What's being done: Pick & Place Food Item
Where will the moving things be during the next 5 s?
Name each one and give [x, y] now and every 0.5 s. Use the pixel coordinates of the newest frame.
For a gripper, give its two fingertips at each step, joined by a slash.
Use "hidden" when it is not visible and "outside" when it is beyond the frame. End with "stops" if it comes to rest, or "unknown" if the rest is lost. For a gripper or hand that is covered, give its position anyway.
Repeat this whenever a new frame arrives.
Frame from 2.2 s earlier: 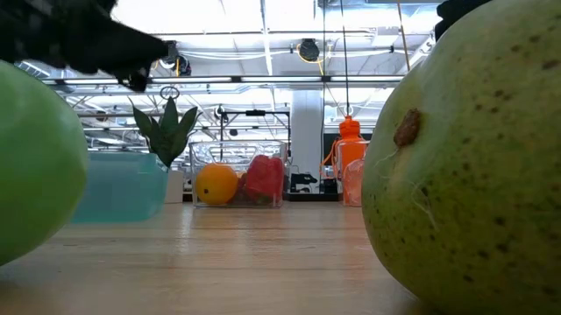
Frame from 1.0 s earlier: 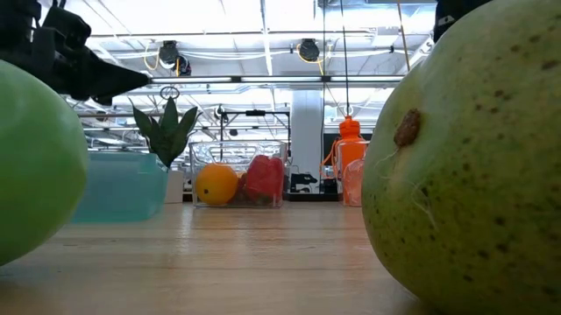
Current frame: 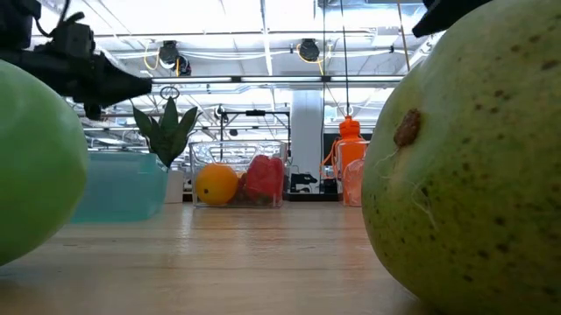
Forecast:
green speckled pear: [500, 156] [500, 156] [500, 156] [500, 156] [500, 156] [500, 156] [498, 155] [495, 155] [489, 153] [488, 153] [483, 152]
robot's left gripper: [152, 87]/[153, 84] [152, 73]/[152, 68] [152, 68]/[151, 63] [152, 68]/[151, 63] [152, 68]/[151, 63] [152, 70]/[151, 66] stops
robot's right gripper: [415, 49]/[415, 49] [505, 14]/[493, 20] outside outside outside outside outside outside outside outside outside

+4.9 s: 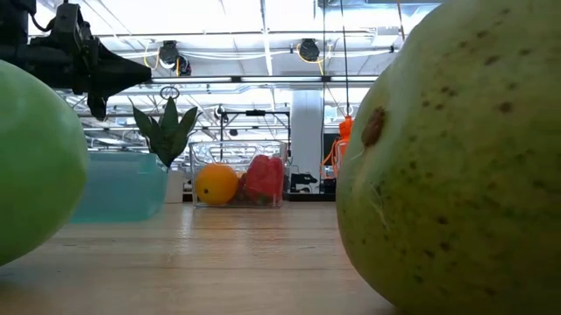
green speckled pear: [484, 152] [479, 151] [473, 143] [429, 52] [342, 1] [263, 7] [267, 123] [256, 157] [249, 159] stops
robot's left gripper: [152, 74]/[152, 70] [152, 74]/[152, 70] [152, 74]/[152, 70] [152, 74]/[152, 70] [152, 74]/[152, 70] [152, 75]/[152, 71] [153, 81]/[152, 77] [152, 95]/[152, 92] [152, 97]/[152, 94] [152, 97]/[152, 93] [150, 101]/[149, 97]
robot's right gripper: outside outside outside [524, 139]/[524, 140] [392, 35]/[392, 35] [303, 23]/[303, 23] [296, 111]/[296, 111] [284, 146]/[284, 146] [281, 147]/[283, 145] [276, 85]/[282, 84] outside

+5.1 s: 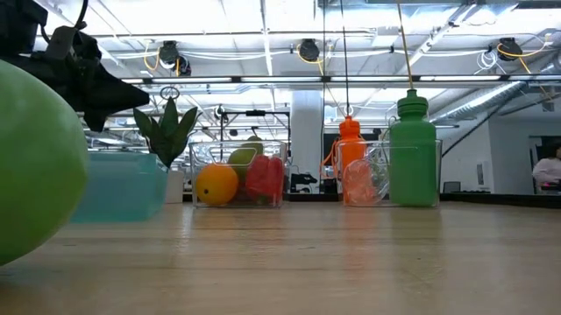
robot's left gripper: [150, 99]/[149, 96] [151, 77]/[150, 72] [151, 80]/[149, 76] [140, 75]/[137, 70] [121, 43]/[115, 37] outside outside outside [62, 108]/outside [67, 205]/outside [50, 211]/outside
robot's right gripper: outside outside [457, 61]/[457, 61] [449, 79]/[449, 79] [465, 76]/[465, 76] [447, 84]/[447, 84] stops

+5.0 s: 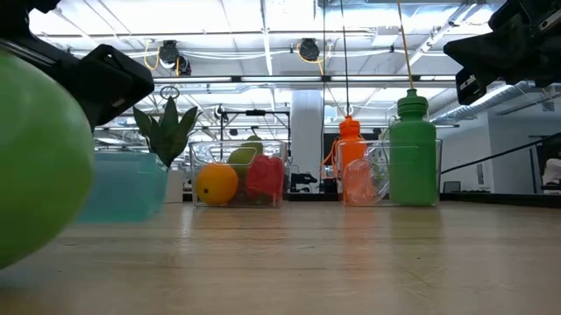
green apple: [14, 159] hidden hidden hidden [90, 6] [89, 7] hidden hidden hidden [262, 84] [268, 140]
robot's left gripper: [53, 211]/outside [110, 55]/outside outside outside outside [115, 24]/outside outside outside outside [264, 100]/[281, 92] [265, 153]/[283, 148]
robot's right gripper: [447, 88]/[447, 88] [447, 88]/[447, 88] [447, 88]/[447, 88] [446, 81]/[446, 81] [446, 78]/[446, 78] [446, 77]/[446, 77] [446, 72]/[446, 72] stops

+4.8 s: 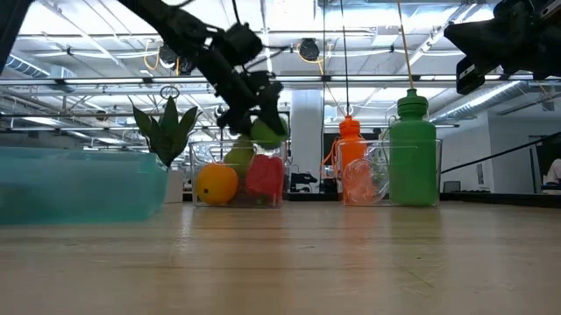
green speckled pear: [240, 159] [231, 162] [227, 163] stops
green apple: [269, 132] [266, 157] [264, 154] [241, 81] [222, 21] [243, 82] [264, 143] [272, 168] stops
red bell pepper: [264, 178] [264, 178] [257, 178] [256, 178] [255, 178] [252, 178] stops
robot's left gripper: [266, 139]/[285, 132] [261, 161]/[279, 158] [256, 163]/[278, 161] [253, 95]/[271, 85] [222, 29]/[233, 13] [247, 136]/[257, 142] [249, 139]/[260, 144] outside outside [130, 23]/[127, 18] [115, 30]/[110, 27]
robot's right gripper: [446, 70]/[446, 70] [446, 71]/[446, 71] [446, 71]/[446, 71] [446, 71]/[446, 71] [446, 71]/[446, 71] [446, 70]/[446, 70] [446, 71]/[446, 71] [446, 75]/[446, 75] [446, 76]/[446, 76] [445, 85]/[445, 85] [437, 85]/[437, 85]

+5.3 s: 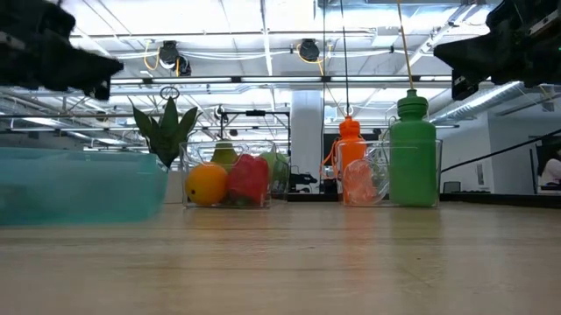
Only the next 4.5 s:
robot's left gripper: [122, 62]/[117, 59] [128, 67]/[123, 64] [135, 73]/[131, 70] stops
robot's right gripper: [436, 88]/[436, 88] [429, 99]/[429, 99] stops

